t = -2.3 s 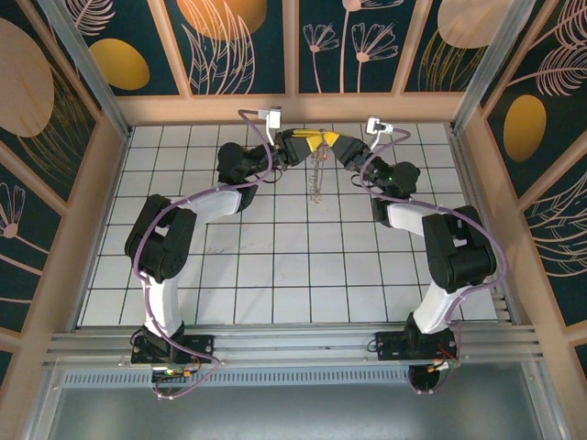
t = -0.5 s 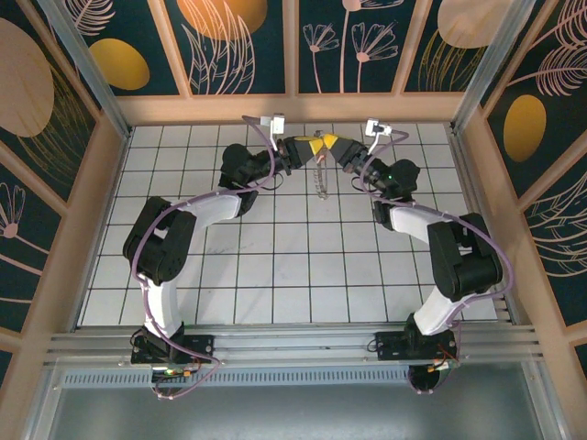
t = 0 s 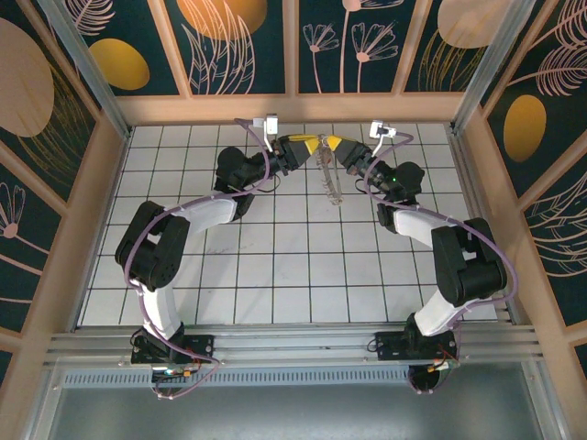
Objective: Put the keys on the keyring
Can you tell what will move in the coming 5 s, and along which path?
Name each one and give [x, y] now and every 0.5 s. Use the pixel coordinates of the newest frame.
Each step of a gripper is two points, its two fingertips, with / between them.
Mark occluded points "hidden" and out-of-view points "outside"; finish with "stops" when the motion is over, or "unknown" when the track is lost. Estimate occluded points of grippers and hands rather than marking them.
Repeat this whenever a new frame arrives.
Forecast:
key with red tag: [325, 157] [322, 161] [322, 160] [321, 158] [321, 157] [323, 160] [325, 163] [327, 166] stops
robot's left gripper: [316, 138]/[317, 141] [318, 141]/[320, 144] [319, 142]/[320, 145] [319, 141]/[320, 143] [320, 141]/[320, 142] [323, 147]/[323, 147] [325, 152]/[325, 152] stops
robot's right gripper: [330, 137]/[331, 137] [325, 140]/[325, 140] [324, 138]/[324, 138] [323, 137]/[323, 137] [322, 136]/[322, 136] [331, 135]/[333, 133] [346, 157]/[351, 154] [328, 174]/[333, 168] [325, 172]/[331, 167] [324, 168]/[324, 168] [330, 167]/[330, 167]

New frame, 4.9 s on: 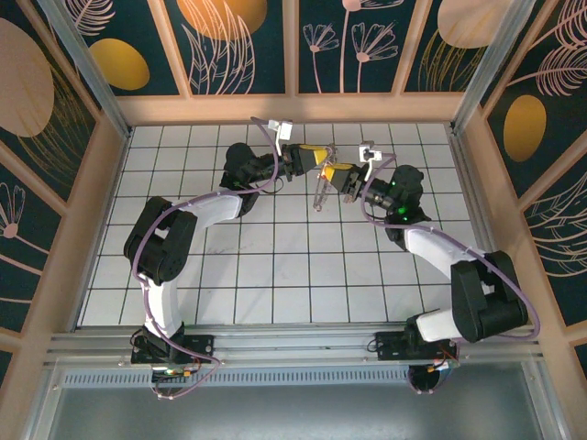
robot's right gripper: [327, 168]/[327, 168] [333, 168]/[333, 168] [332, 161]/[332, 161] [338, 164]/[338, 164] [332, 161]/[332, 161] [335, 163]/[336, 163] [337, 158]/[337, 157] [332, 156]/[332, 156] [337, 162]/[337, 162] stops

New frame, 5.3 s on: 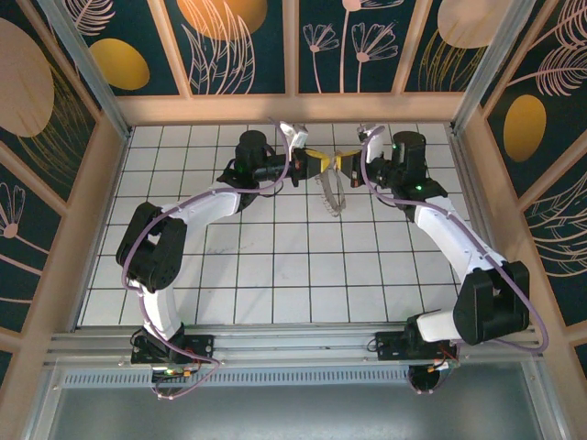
metal key holder with rings: [333, 185] [329, 181] [331, 184] [332, 186] [328, 182] [334, 183] [341, 171] [335, 155] [328, 158] [323, 175] [322, 181]
key with red tag: [338, 163] [337, 163] [338, 163] [339, 163] [335, 164] [339, 161] [346, 151] [340, 145] [336, 175] [326, 200] [320, 207]
robot's left gripper: [328, 160]/[328, 160] [328, 160]/[328, 160] [328, 160]/[328, 160] [329, 159]/[330, 159] [329, 159]/[329, 159] [328, 157]/[328, 157] [319, 151]/[327, 160] [310, 143]/[321, 151] [308, 145]/[320, 152] [310, 147]/[321, 153] [311, 150]/[322, 156]
robot's right gripper: [340, 158]/[340, 158] [338, 159]/[338, 158] [335, 160]/[335, 160] [342, 158]/[342, 158] [335, 160]/[335, 160] [340, 158]/[340, 158] [347, 151]/[347, 151] [343, 139]/[343, 139] [338, 166]/[338, 166] [327, 196]/[328, 196] [308, 216]/[317, 216]

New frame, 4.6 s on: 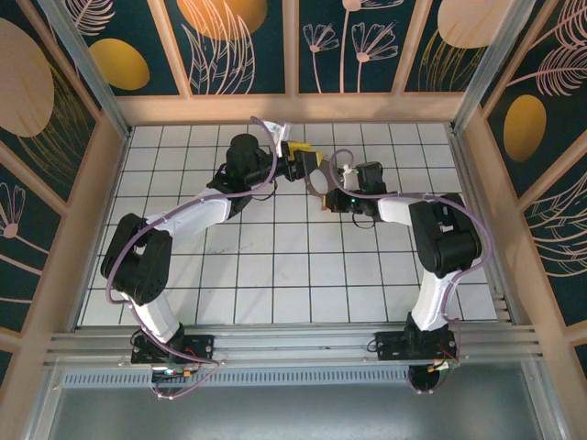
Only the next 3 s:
key with red tag: [324, 204] [320, 208] [315, 212] stops
robot's left gripper: [310, 148]/[321, 153] [311, 152]/[321, 157] [285, 154]/[306, 160] [214, 172]/[247, 172] [159, 191]/[194, 184] [154, 200]/[189, 193] [153, 202]/[186, 196]
robot's right gripper: [325, 200]/[326, 200] [307, 215]/[319, 215] [339, 181]/[359, 182] [384, 173]/[413, 184] [402, 187]/[432, 198] [400, 197]/[431, 205] [397, 198]/[428, 202]

